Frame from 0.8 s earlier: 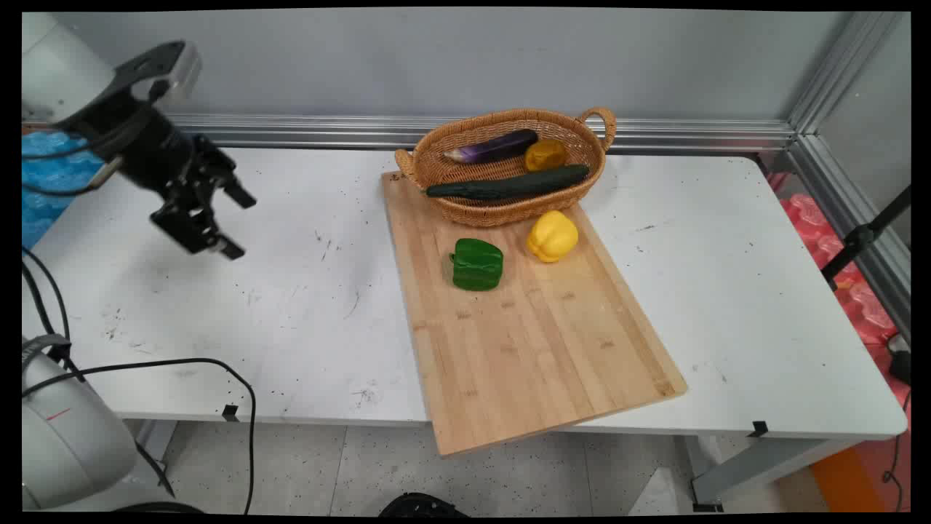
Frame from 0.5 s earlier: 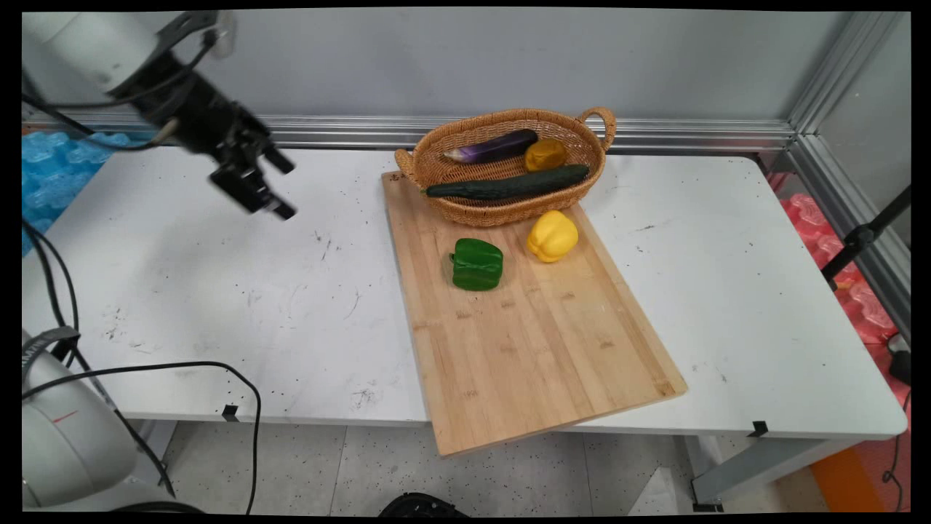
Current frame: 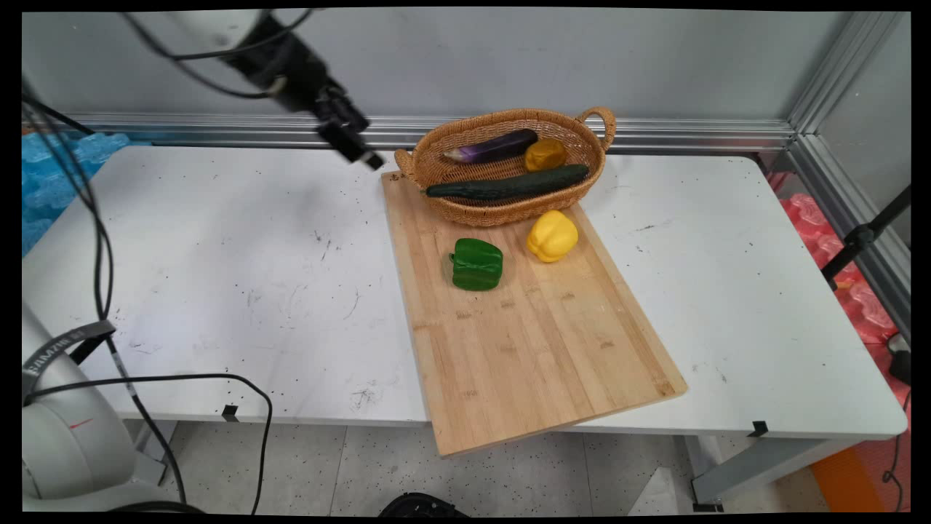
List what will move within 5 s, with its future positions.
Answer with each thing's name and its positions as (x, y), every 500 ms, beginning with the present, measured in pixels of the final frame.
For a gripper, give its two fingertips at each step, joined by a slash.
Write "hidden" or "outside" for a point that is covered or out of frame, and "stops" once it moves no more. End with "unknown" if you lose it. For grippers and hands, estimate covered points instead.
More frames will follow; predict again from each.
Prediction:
dark green cucumber: (509, 186) (509, 186) (509, 186) (509, 186) (509, 186) (505, 178) (501, 168) (497, 154) (500, 166) (510, 210) (522, 255)
robot gripper: (365, 128)/(380, 164) (442, 128)/(457, 152) (491, 140)/(503, 159) (509, 156)/(519, 175) (522, 173)/(531, 192) (517, 168)/(524, 185) (512, 160)/(517, 175) (507, 148)/(513, 163) (508, 162)/(513, 178) (518, 207)/(521, 224) (531, 254)/(533, 271)

